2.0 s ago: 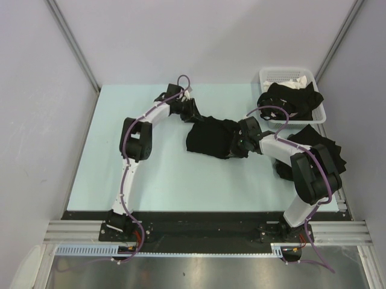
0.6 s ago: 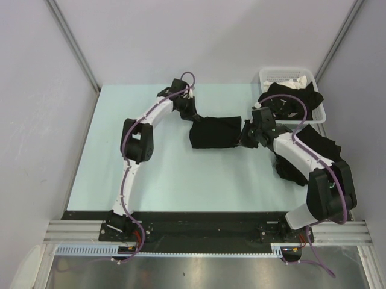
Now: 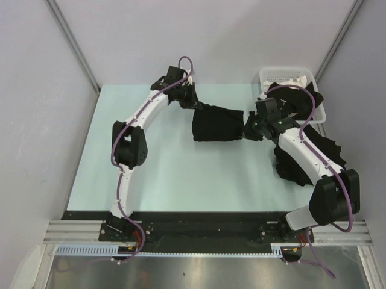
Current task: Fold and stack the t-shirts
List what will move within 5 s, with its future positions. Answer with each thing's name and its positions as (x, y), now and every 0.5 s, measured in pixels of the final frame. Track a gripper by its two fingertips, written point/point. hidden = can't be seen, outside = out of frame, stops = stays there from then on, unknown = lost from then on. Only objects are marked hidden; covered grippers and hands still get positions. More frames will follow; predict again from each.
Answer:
folded black t-shirt: (218, 124) (223, 126) (235, 131) (256, 132) (275, 128) (294, 141) (302, 141) (308, 137) (310, 140) (313, 143) (314, 144)
robot's left gripper: (202, 108)/(202, 108) (206, 110)/(206, 110) (228, 124)/(228, 124) (238, 124)/(238, 124) (244, 122)/(244, 122) (272, 133)/(272, 133) (280, 129)/(280, 129) (288, 123)/(288, 123) (291, 124)/(291, 124) (294, 133)/(294, 133) (295, 138)/(295, 138)
robot's right gripper: (241, 135)/(241, 136) (247, 133)/(247, 133) (260, 123)/(260, 123) (280, 119)/(280, 119) (308, 120)/(309, 120) (322, 129)/(323, 130) (335, 135)/(336, 136) (342, 139)/(343, 140) (350, 138)/(351, 139) (350, 147)/(350, 147) (350, 150)/(351, 151)

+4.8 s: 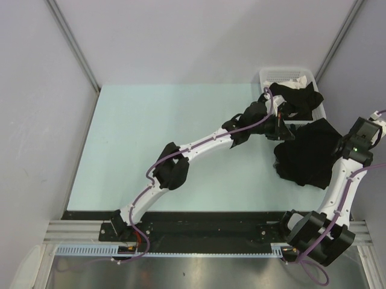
folded black t-shirt: (314, 144) (315, 144) (317, 143) (318, 148) (319, 151) stops
robot's left gripper: (294, 138)/(294, 138) (296, 137)/(296, 137) (298, 135)/(298, 135) (298, 143)/(298, 143) (295, 147)/(295, 147) (289, 145)/(291, 145) (290, 140)/(293, 141) (285, 136)/(288, 136) (255, 114)/(258, 115) (246, 120)/(248, 121) (236, 117)/(239, 118)
robot's right gripper: (348, 152)/(348, 153) (351, 150)/(352, 151) (357, 146)/(358, 147) (359, 158)/(359, 159) (356, 164)/(357, 164) (351, 162)/(357, 168) (348, 152)/(356, 159) (343, 139)/(352, 145) (328, 140)/(332, 143) (321, 146)/(323, 147) (318, 147)/(320, 148)

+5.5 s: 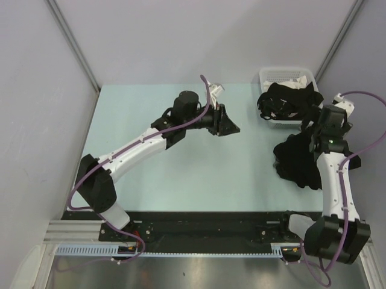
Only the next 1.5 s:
robot's left gripper: (235, 127)/(239, 129) (215, 129)/(224, 132) (162, 122)/(183, 123) (143, 132)/(165, 131)
robot's right gripper: (307, 125)/(328, 136) (248, 116)/(270, 117) (221, 140)/(243, 135) (202, 129)/(224, 121)

